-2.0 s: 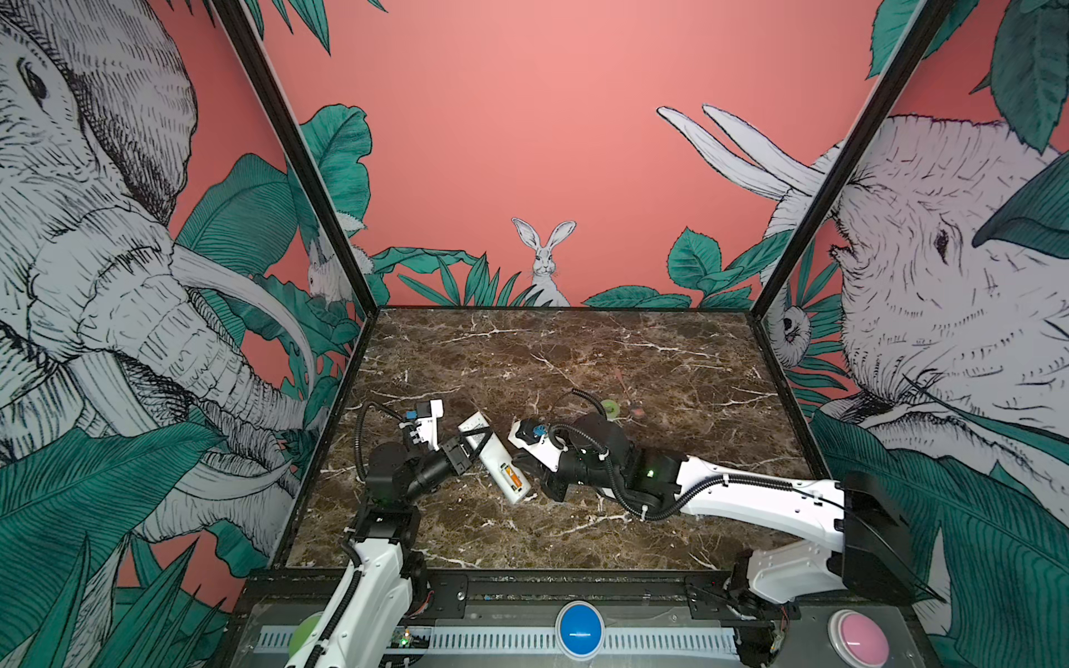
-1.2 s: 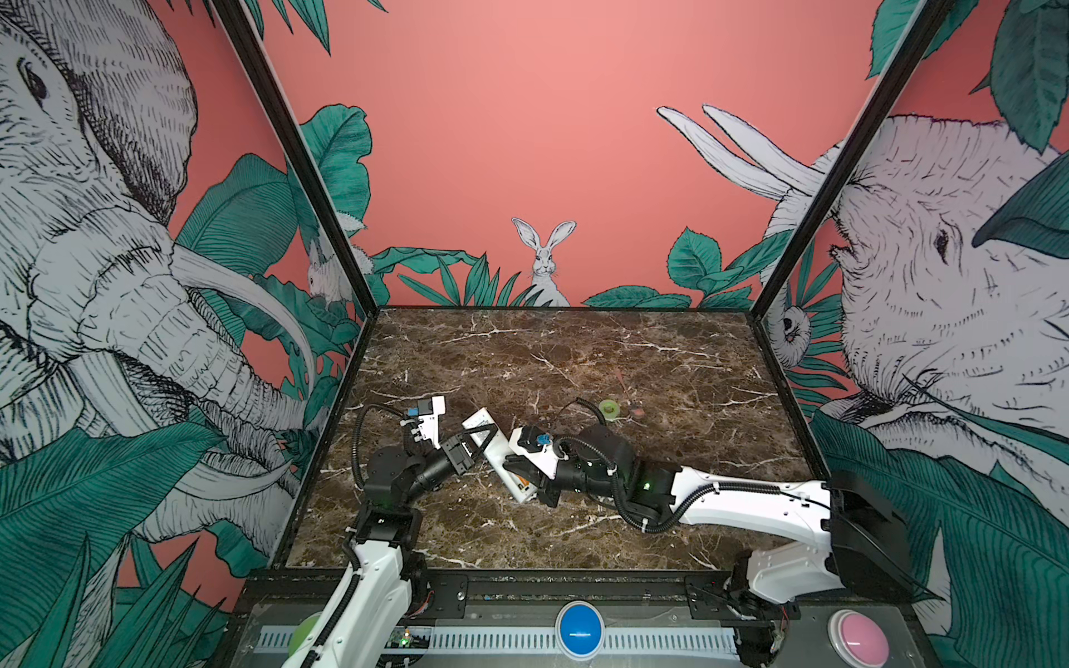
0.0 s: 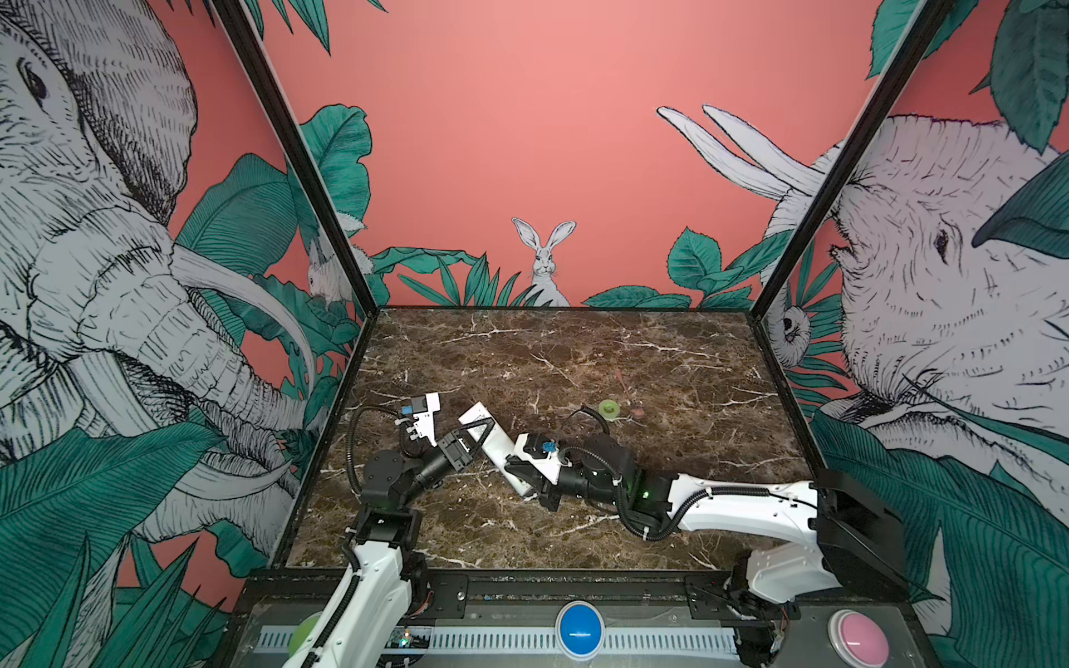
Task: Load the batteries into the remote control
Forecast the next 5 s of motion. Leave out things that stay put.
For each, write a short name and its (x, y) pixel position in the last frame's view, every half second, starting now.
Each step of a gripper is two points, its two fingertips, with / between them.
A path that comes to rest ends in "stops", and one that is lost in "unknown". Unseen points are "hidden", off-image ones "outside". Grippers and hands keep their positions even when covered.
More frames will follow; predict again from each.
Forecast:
robot's right gripper: (506, 469)/(507, 467) (509, 467)/(510, 465) (511, 465)/(512, 463) (511, 463)/(512, 461) (512, 461)/(513, 460) (511, 462)/(513, 458) (510, 468)/(516, 455) (515, 477)/(522, 457) (525, 481)/(526, 469) (522, 492)/(521, 481) (516, 497)/(515, 486)

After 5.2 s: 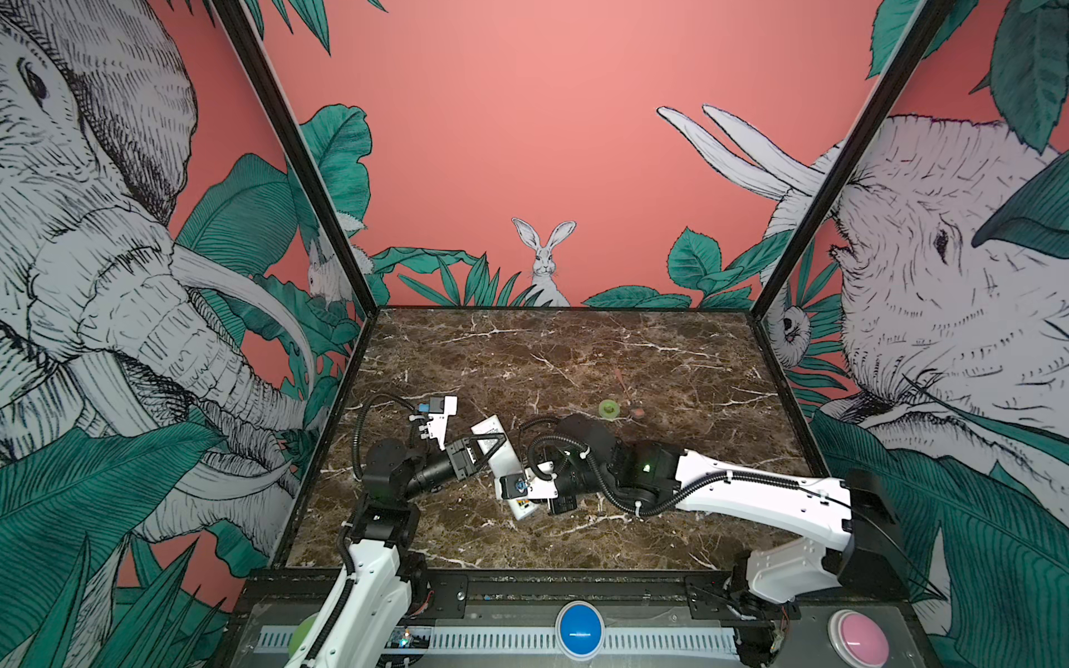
robot's right gripper: (513, 494)/(512, 484) (512, 493)/(510, 484) (510, 491)/(509, 485) (509, 491)/(509, 487) (511, 486)/(511, 486) (527, 491)/(529, 467) (570, 463)/(589, 437) (589, 478)/(614, 458) (590, 487)/(614, 470) stops

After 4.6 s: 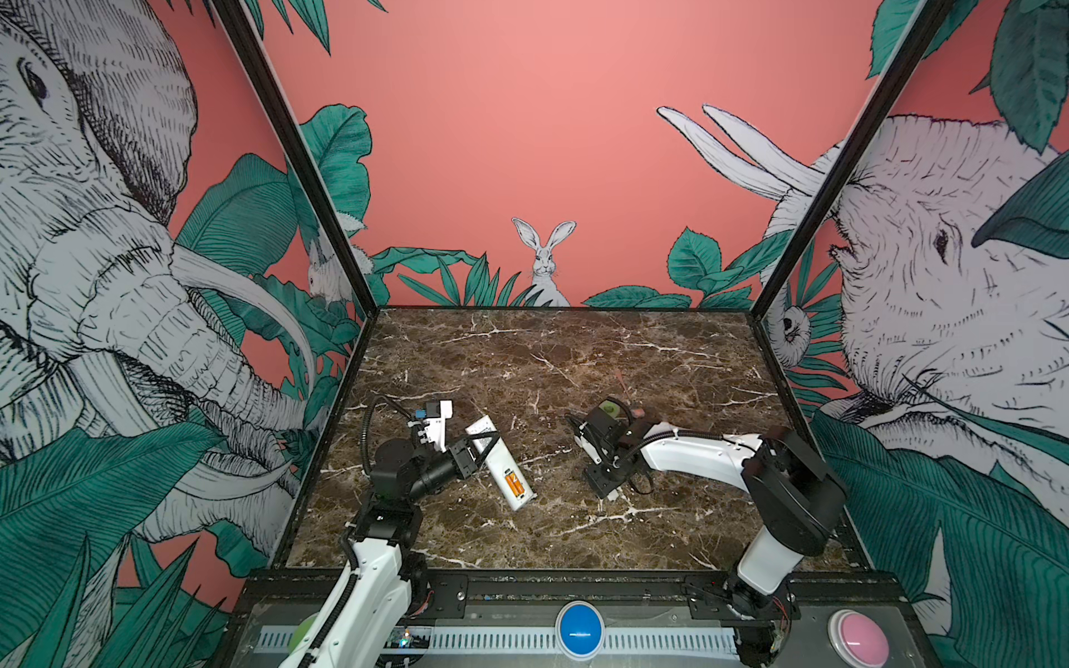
white battery cover: (610, 491) (610, 491) (611, 489) hidden hidden hidden hidden hidden (509, 484) stops
robot's right gripper: (591, 485)/(611, 473) (594, 482)/(606, 474) (596, 480)/(603, 475) (586, 465)/(592, 460) (545, 457)/(551, 451) (516, 463)/(522, 456) (508, 468)/(515, 461) (505, 474)/(511, 467) stops

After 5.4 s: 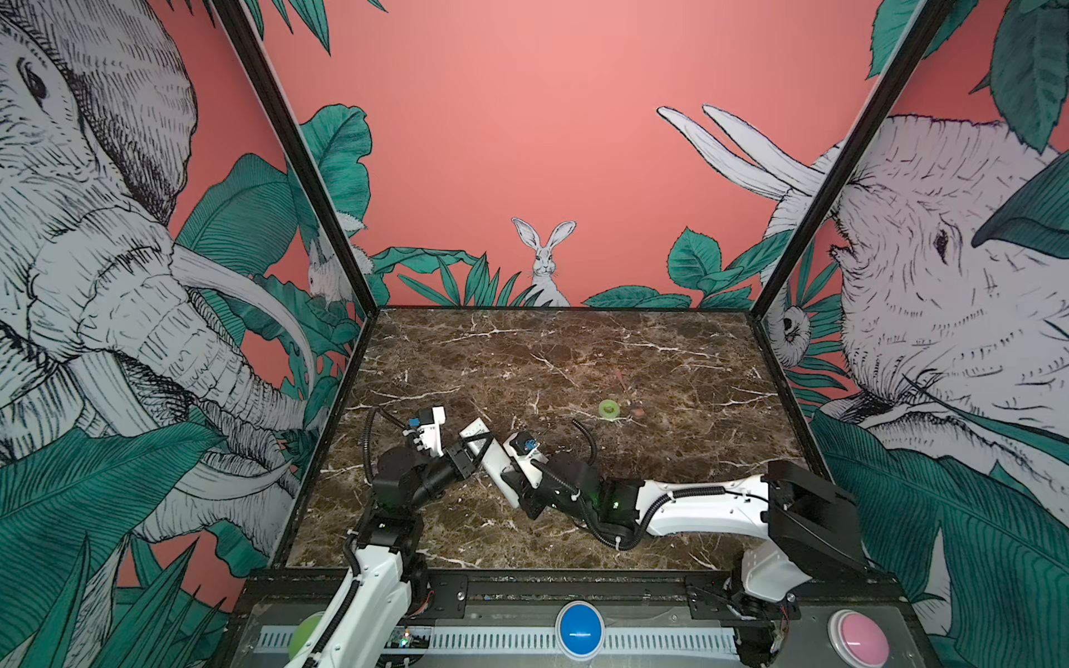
white remote control: (493, 463) (493, 463) (494, 464) (494, 464) (493, 464) (493, 464) (491, 460) (500, 451) (512, 441) (525, 412) (521, 406)
robot's left gripper: (490, 438)/(493, 436) (490, 437)/(493, 436) (491, 438)/(494, 437) (491, 438)/(494, 437) (491, 438)/(493, 437) (490, 439)/(493, 438) (489, 438)/(491, 436) (488, 437)/(490, 435) (487, 435)/(490, 433) (488, 417)/(503, 423) (522, 416)/(529, 442)
robot's right gripper: (502, 477)/(508, 470) (500, 481)/(514, 465) (510, 475)/(524, 459) (513, 477)/(527, 463) (509, 476)/(522, 463) (509, 478)/(526, 462) (503, 486)/(524, 462) (503, 496)/(521, 476) (504, 492)/(516, 478) (529, 456)/(538, 443) (521, 464)/(522, 450)

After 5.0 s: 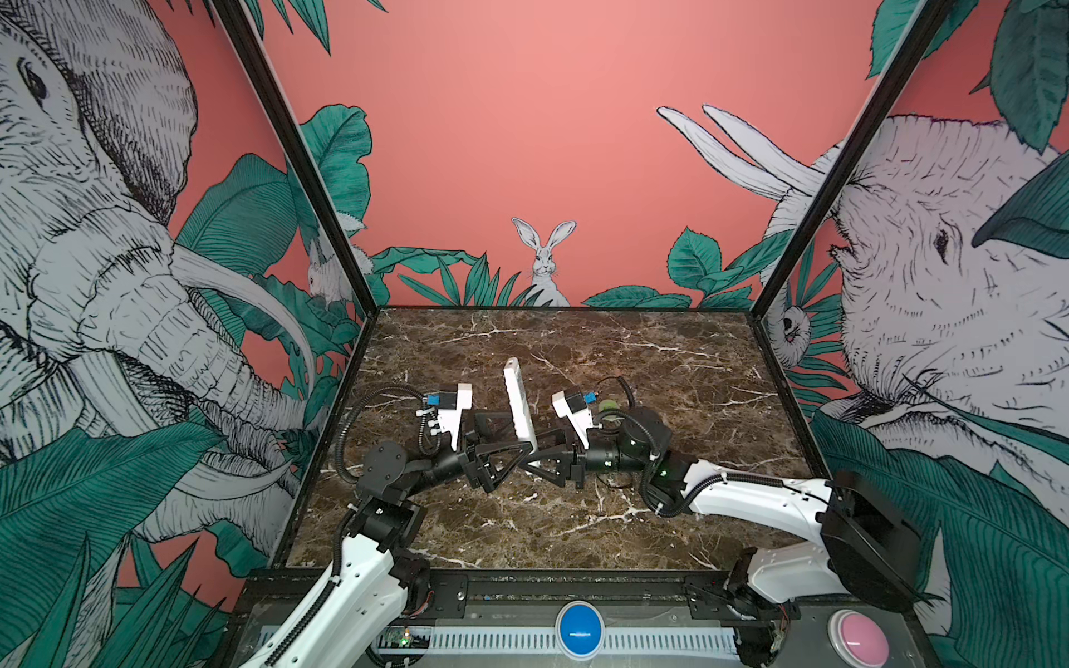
white remote control: (521, 406) (521, 406) (520, 407) (513, 410) (522, 431) (530, 451) (532, 461) stops
robot's left gripper: (523, 416)/(531, 443) (533, 419)/(537, 437) (533, 422)/(538, 434) (511, 410)/(524, 414) (521, 445)/(540, 447) (523, 461)/(542, 461) (525, 470)/(545, 469) (525, 473)/(545, 472) (525, 473)/(545, 472) (519, 473)/(551, 471) (494, 446)/(536, 445)
robot's right gripper: (522, 464)/(522, 450) (524, 468)/(520, 454) (524, 472)/(522, 450) (549, 473)/(561, 441) (577, 444)/(606, 416) (597, 432)/(632, 407) (603, 434)/(639, 410) (606, 435)/(642, 412) (607, 434)/(643, 411) (608, 434)/(643, 411) (636, 428)/(676, 413)

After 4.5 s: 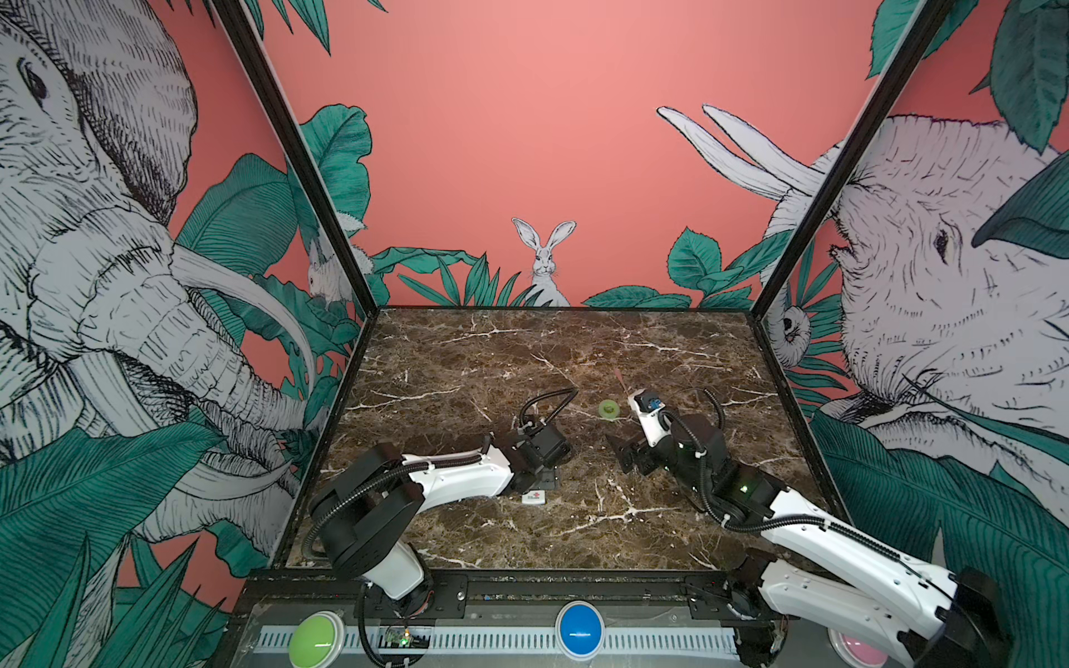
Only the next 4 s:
robot's left gripper: (520, 474)/(551, 472) (499, 448)/(541, 447) (417, 422)/(462, 418) (387, 415)/(429, 407) (397, 398)/(437, 394) (405, 395)/(446, 393) stops
robot's right gripper: (607, 434)/(643, 411) (632, 428)/(672, 412) (686, 421)/(732, 420) (692, 409)/(736, 410) (693, 399)/(736, 402) stops

